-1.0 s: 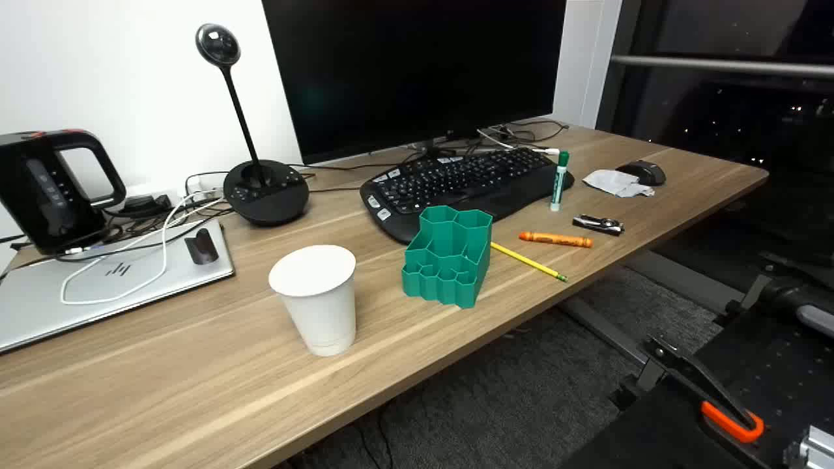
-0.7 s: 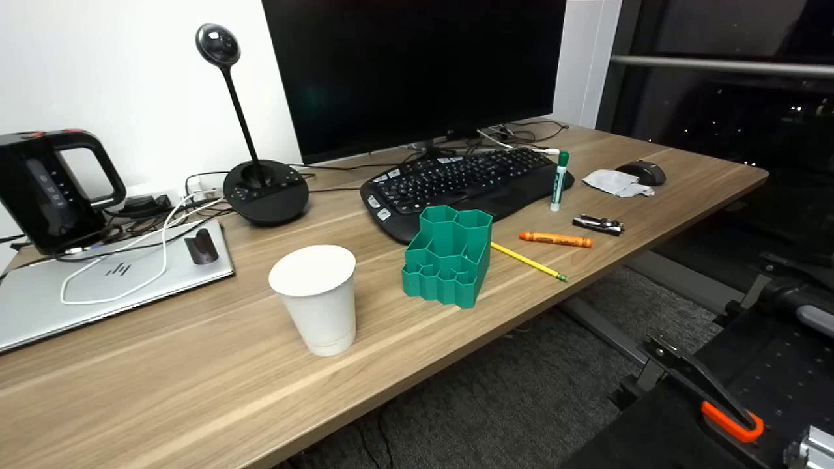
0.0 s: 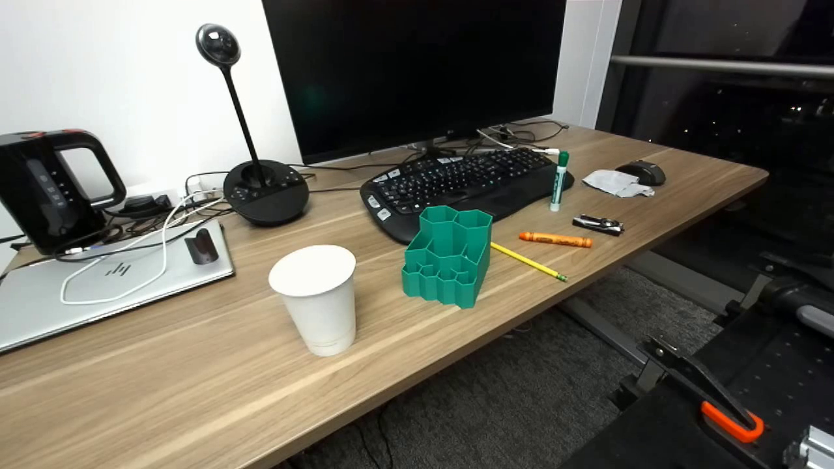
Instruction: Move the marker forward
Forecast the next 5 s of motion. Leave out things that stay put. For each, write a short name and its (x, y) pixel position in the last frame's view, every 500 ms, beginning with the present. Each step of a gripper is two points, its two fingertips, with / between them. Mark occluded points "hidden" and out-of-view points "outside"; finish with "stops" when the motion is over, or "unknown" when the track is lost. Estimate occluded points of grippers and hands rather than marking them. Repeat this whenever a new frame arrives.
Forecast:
green marker: (559, 181) (559, 181) (559, 181) (559, 181) (559, 181) (559, 181) (560, 179) (595, 175) (648, 183) (668, 187) (670, 189)
gripper: outside (737, 47)/(709, 57) (656, 94)/(620, 104) (595, 129)/(557, 137) (575, 155)/(538, 164) (572, 169)/(546, 175) (571, 170)/(563, 172) (600, 163)/(591, 165) (670, 180)/(659, 181) (686, 181)/(675, 182) (705, 190)/(667, 192)

